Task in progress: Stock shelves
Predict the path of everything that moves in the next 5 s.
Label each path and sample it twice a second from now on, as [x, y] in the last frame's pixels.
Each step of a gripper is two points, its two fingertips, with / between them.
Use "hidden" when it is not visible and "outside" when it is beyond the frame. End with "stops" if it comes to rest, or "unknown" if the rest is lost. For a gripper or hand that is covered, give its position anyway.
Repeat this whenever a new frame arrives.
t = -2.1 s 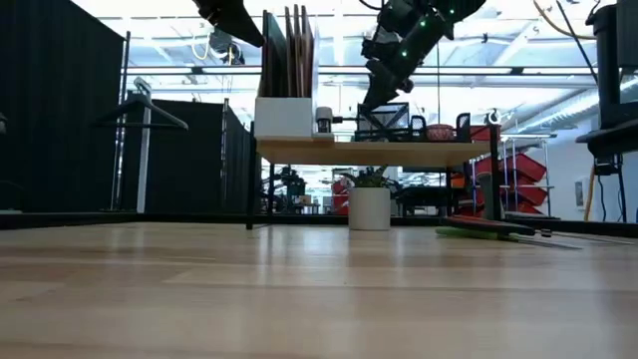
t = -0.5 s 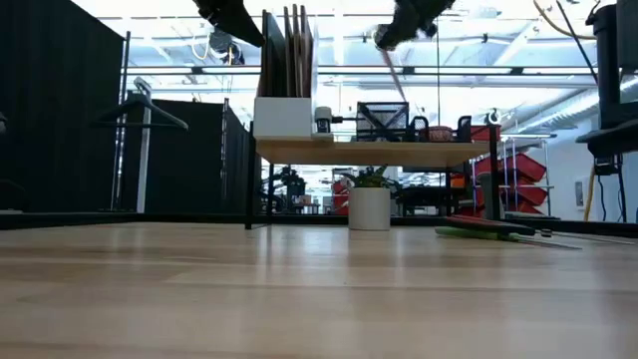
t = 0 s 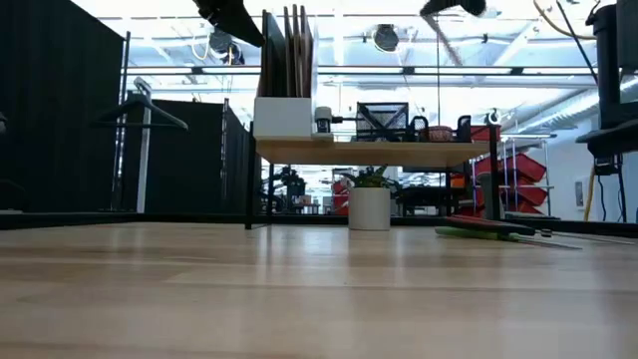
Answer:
pink pen: [442, 40] [557, 137] [601, 203] [628, 243] stops
left gripper: [259, 47]/[264, 43] [259, 47]/[264, 43] [259, 47]/[264, 43] [259, 47]/[264, 43] [259, 47]/[264, 43] [256, 50]/[261, 46] [250, 56]/[255, 52] stops
right gripper: [420, 13]/[425, 16] [482, 124]/[489, 123] [572, 193]/[580, 194] [588, 200]/[597, 204] [470, 111]/[481, 120] [378, 56]/[388, 64] [381, 71]/[387, 74] [403, 88]/[409, 90] [431, 106]/[436, 108] [430, 127]/[435, 128] [426, 138]/[431, 139]

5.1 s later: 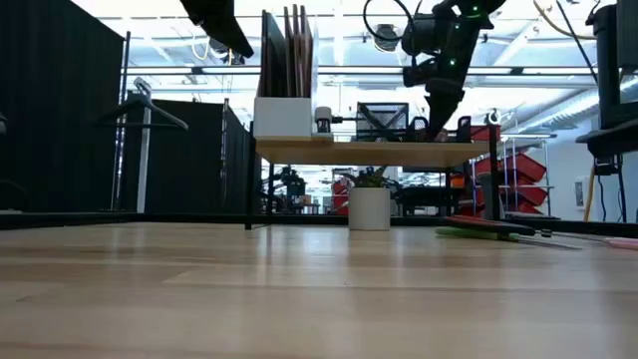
right gripper: [426, 140]/[431, 141] [425, 135]/[430, 136] [431, 139]/[437, 140] [431, 139]/[437, 140] [431, 107]/[439, 106] [426, 78]/[442, 78] [420, 71]/[442, 76] [422, 75]/[444, 82] [422, 93]/[446, 101] [420, 119]/[448, 125] [422, 126]/[450, 131]

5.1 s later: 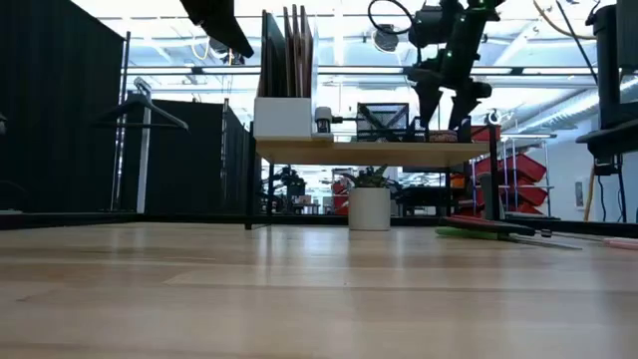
round tub of pink paper clips: [443, 137] [443, 137] [444, 137] [444, 137] [444, 137] [444, 127] [445, 110] [474, 90] [503, 128] [530, 182] [540, 185]
right gripper: [423, 128]/[451, 132] [418, 140]/[453, 142] [428, 141]/[451, 142] [424, 141]/[454, 142] [427, 141]/[451, 142] [430, 129]/[452, 128] [433, 109]/[453, 106] [461, 89]/[485, 86] [487, 128]/[515, 125] [512, 182]/[543, 179] [523, 184]/[554, 181]

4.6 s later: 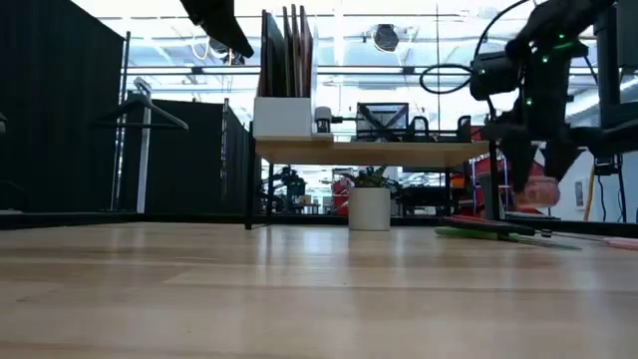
round tub of pink paper clips: [535, 192] [541, 183] [547, 174] [558, 202] [569, 221] [557, 222] [550, 221] stops
left gripper: [248, 58]/[254, 53] [248, 58]/[254, 53] [248, 58]/[254, 53] [248, 58]/[254, 53] [248, 58]/[254, 53] [248, 58]/[254, 53] [254, 52]/[260, 48] [258, 49]/[263, 45] [251, 47]/[256, 43] [240, 44]/[245, 40] [233, 54]/[238, 51]
right gripper: [517, 192]/[548, 189] [524, 182]/[556, 179] [531, 172]/[563, 168] [540, 201]/[576, 197] [547, 221]/[590, 216] [532, 194]/[566, 201] [501, 146]/[528, 164] [459, 85]/[481, 111] [425, 58]/[446, 84] [400, 56]/[424, 75] [416, 96]/[426, 99]

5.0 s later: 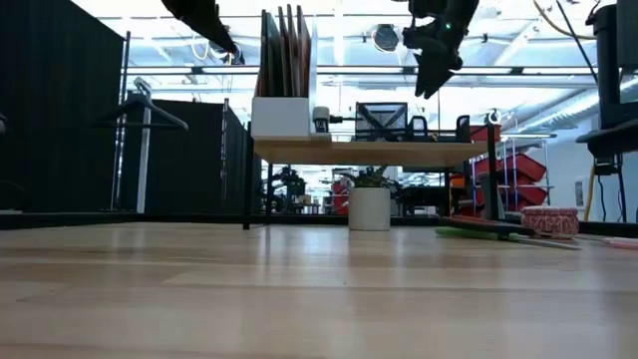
black mesh desk organizer: [410, 127] [408, 127] [407, 127] [406, 126] [408, 124] [412, 116] [416, 104] [414, 79] [402, 74] [376, 154] [366, 193]
left gripper: [233, 54]/[238, 51] [234, 54]/[239, 51] [234, 54]/[239, 51] [234, 54]/[239, 51] [234, 54]/[239, 51] [234, 54]/[239, 51] [234, 54]/[239, 51] [233, 53]/[238, 50] [228, 48]/[233, 45] [228, 39]/[233, 36] [248, 49]/[254, 46]
right gripper: [416, 96]/[426, 99] [414, 112]/[424, 115] [413, 129]/[421, 131] [413, 141]/[421, 143] [418, 136]/[425, 137] [420, 126]/[428, 127] [420, 111]/[429, 113] [407, 80]/[417, 83] [389, 69]/[399, 73] [372, 143]/[380, 146] [375, 182]/[384, 184]

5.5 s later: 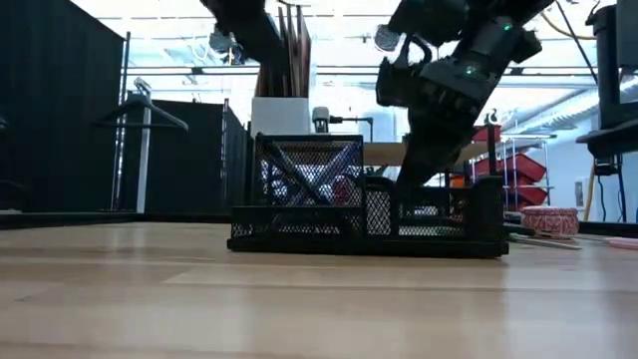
black mesh desk organizer: [367, 204] [368, 205] [362, 202] [357, 199] [351, 196] stops
left gripper: [280, 73]/[288, 69] [275, 119]/[281, 114] [276, 120]/[288, 118] [277, 122]/[294, 122] [278, 124]/[301, 126] [262, 137]/[287, 136] [265, 134]/[288, 131] [280, 124]/[294, 121] [282, 134]/[289, 132] [277, 159]/[285, 157] [277, 163]/[285, 160]
right gripper: [393, 196]/[402, 199] [379, 194]/[388, 198] [374, 205]/[383, 209] [369, 215]/[379, 219] [364, 225]/[375, 229] [364, 225]/[375, 229] [364, 225]/[375, 229] [364, 224]/[375, 228] [364, 225]/[375, 229] stops

